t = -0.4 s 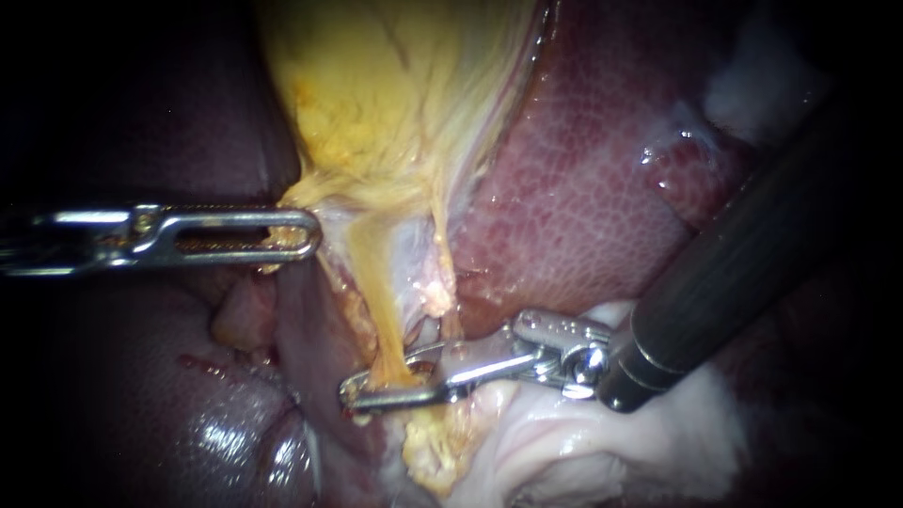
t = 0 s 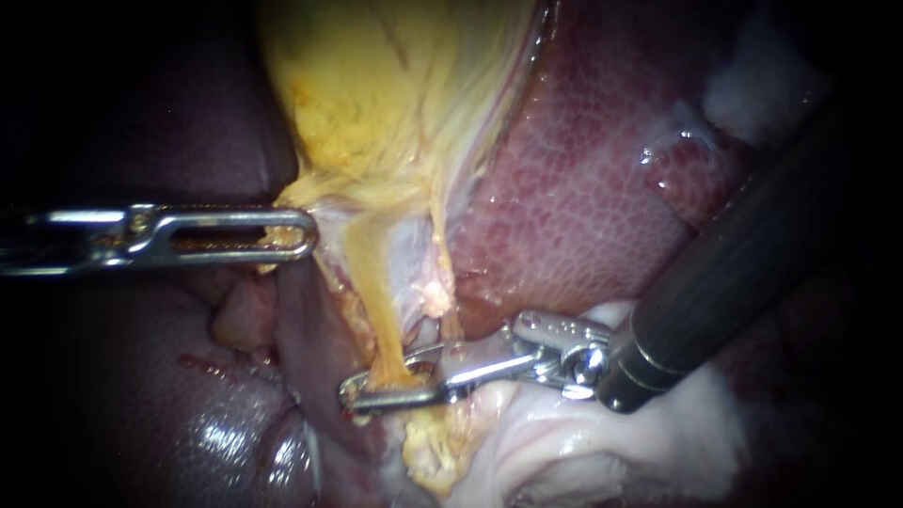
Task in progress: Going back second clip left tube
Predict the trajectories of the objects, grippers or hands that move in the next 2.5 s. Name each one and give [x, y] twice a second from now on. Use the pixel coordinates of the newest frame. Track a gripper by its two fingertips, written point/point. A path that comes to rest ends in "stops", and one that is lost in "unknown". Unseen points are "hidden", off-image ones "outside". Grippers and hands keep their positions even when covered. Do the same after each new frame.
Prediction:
yellow gallbladder with duct: [395, 124] [392, 123] [390, 122] [395, 124] [420, 124] [437, 124]
white surgical clip: [389, 394] [396, 373] [396, 372] [402, 375] [420, 378] [432, 380]
left gripper: [315, 230]/[315, 238] [308, 229]/[308, 237] [301, 227]/[301, 236] [313, 232]/[313, 240] [374, 245]/[374, 254] [418, 254]/[418, 264]
right gripper: [341, 387]/[351, 408] [396, 327]/[385, 389] [451, 301]/[463, 375] [537, 251]/[555, 338] [554, 240]/[571, 330] [553, 240]/[570, 330]

